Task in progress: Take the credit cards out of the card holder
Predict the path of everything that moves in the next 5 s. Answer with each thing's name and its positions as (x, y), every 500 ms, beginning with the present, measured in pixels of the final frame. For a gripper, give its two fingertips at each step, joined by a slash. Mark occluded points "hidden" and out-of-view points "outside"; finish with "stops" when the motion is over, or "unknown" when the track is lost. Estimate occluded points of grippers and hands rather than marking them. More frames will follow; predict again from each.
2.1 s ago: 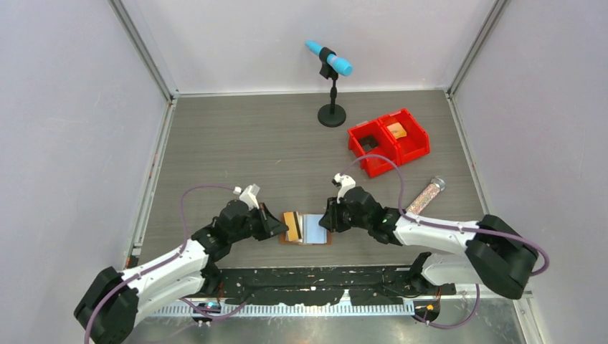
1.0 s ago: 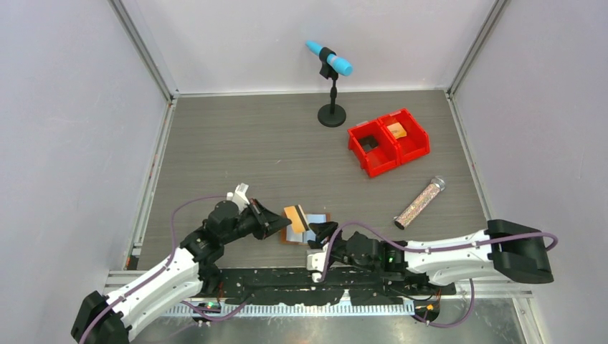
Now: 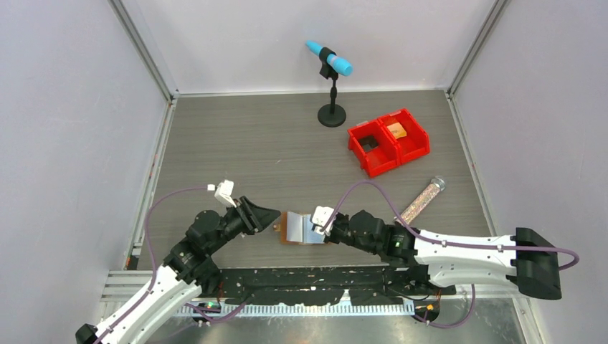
orange credit card: hidden hidden (309, 198) (307, 200) (305, 205) (306, 220) (308, 239) (308, 242) (308, 243) (310, 233) (329, 199)
robot's left gripper: (273, 212)/(279, 211) (278, 210)/(285, 211) (285, 203)/(291, 206) (294, 200)/(295, 201) (293, 201)/(293, 201) (300, 223)/(300, 224) (299, 233)/(299, 233) (298, 236)/(298, 237) (299, 237)/(299, 238) (296, 226)/(298, 236) (280, 216)/(292, 229)
robot's right gripper: (312, 220)/(312, 219) (316, 214)/(316, 213) (319, 204)/(320, 203) (315, 206)/(315, 206) (312, 212)/(315, 210) (322, 196)/(328, 188) (310, 219)/(313, 213) (301, 223)/(303, 217) (299, 227)/(299, 225) (308, 206)/(308, 205) (356, 140)/(356, 140)

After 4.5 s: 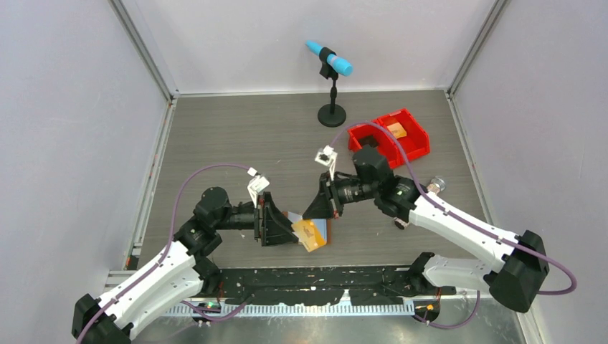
orange credit card: (309, 235) (328, 201) (347, 167) (347, 173) (343, 186) (339, 193) (336, 199) (341, 188) (352, 166) (376, 144) (404, 127)
robot's left gripper: (297, 228)/(298, 237) (283, 217)/(294, 230) (286, 199)/(299, 207) (319, 184)/(324, 186) (332, 187)/(333, 188) (335, 192)/(335, 192) (329, 199)/(329, 199) (326, 203)/(326, 203) (321, 195)/(323, 199) (298, 195)/(311, 203) (283, 203)/(299, 213)
robot's right gripper: (304, 215)/(304, 215) (348, 148)/(348, 147) (362, 146)/(362, 146) (357, 168)/(357, 168) (357, 175)/(357, 175) (355, 178)/(355, 178) (343, 192)/(344, 190) (345, 198)/(345, 196) (349, 185)/(350, 185) (383, 138)/(384, 138) (415, 125)/(415, 125)

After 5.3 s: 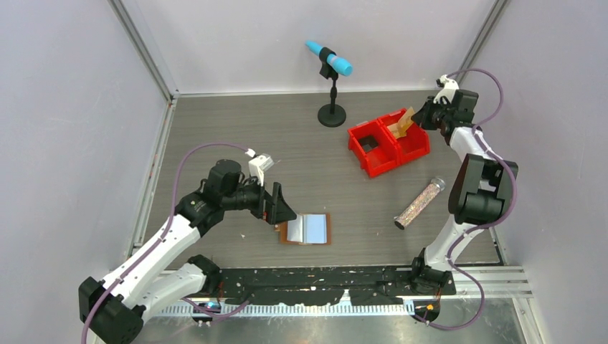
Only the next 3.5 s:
robot's left gripper: (280, 205)/(296, 215) (278, 207)/(296, 216) (278, 208)/(296, 216) (278, 206)/(296, 215) (278, 206)/(296, 214) (268, 199)/(289, 208) (260, 195)/(279, 204) (249, 201)/(269, 209)
robot's right gripper: (413, 118)/(413, 118) (405, 122)/(406, 122) (401, 124)/(403, 125) (402, 122)/(406, 122) (402, 119)/(407, 120) (397, 106)/(406, 107) (378, 146)/(404, 144) (384, 192)/(407, 185)

